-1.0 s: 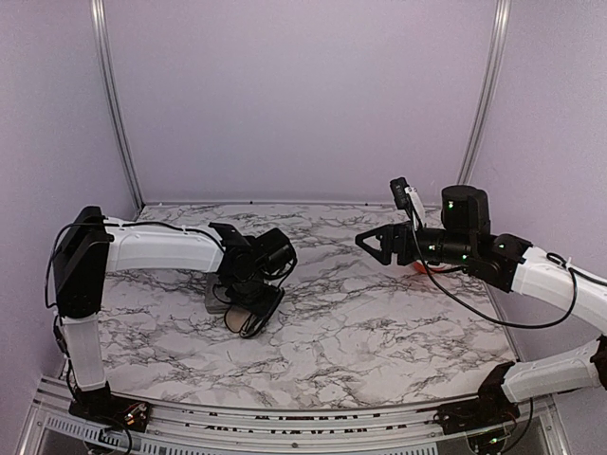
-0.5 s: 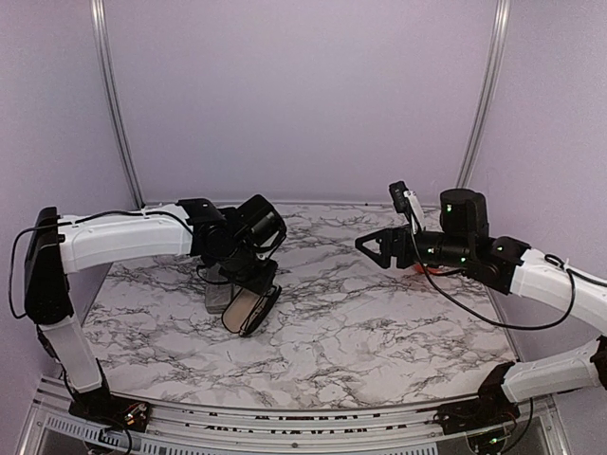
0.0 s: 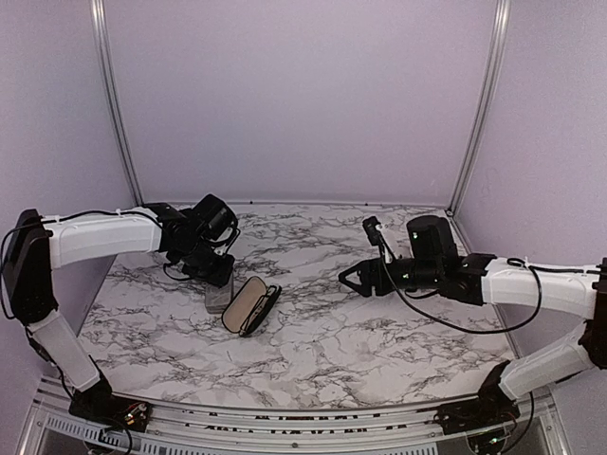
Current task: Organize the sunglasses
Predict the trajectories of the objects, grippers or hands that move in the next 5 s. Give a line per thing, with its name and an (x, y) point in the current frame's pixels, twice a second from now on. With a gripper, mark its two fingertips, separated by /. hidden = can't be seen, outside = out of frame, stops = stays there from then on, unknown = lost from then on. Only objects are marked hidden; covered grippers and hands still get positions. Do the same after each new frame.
black glasses case with tan lining: (251, 307) (252, 307) (252, 307) (253, 307) (255, 309) (258, 310) (275, 312) (291, 314) (307, 316) stops
robot's left gripper: (219, 279)/(227, 281) (220, 290)/(227, 292) (226, 293)/(232, 294) (234, 294)/(241, 296) (238, 295)/(244, 296) (247, 297)/(253, 299) (250, 297)/(256, 299) (259, 302)/(265, 303) (289, 312)/(295, 314) (262, 276)/(295, 288) (170, 247)/(209, 258)
robot's right gripper: (339, 278)/(356, 273) (298, 318)/(310, 312) (286, 320)/(294, 316) (271, 317)/(274, 316) (271, 318)/(273, 317) (267, 317)/(269, 316) (267, 319)/(269, 318) (285, 310)/(287, 309) (312, 273)/(317, 272) (334, 247)/(354, 240) (399, 227)/(436, 219)

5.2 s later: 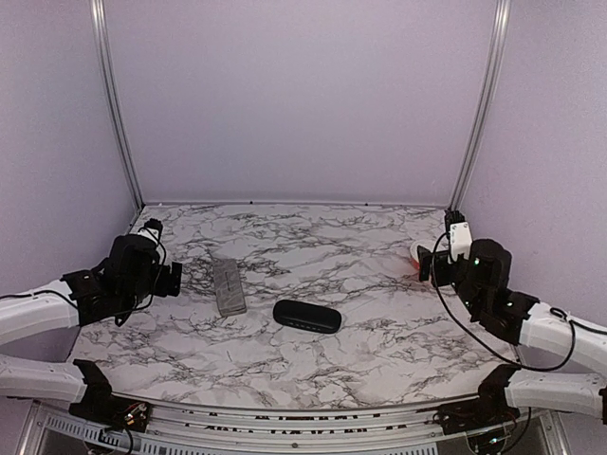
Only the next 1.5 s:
robot's left gripper: (140, 259)/(178, 266) (105, 274)/(141, 270) (108, 264)/(141, 260) (114, 255)/(146, 252)
robot's right gripper: (419, 247)/(457, 241) (446, 271)/(483, 270) (441, 265)/(476, 263) (446, 250)/(480, 252)

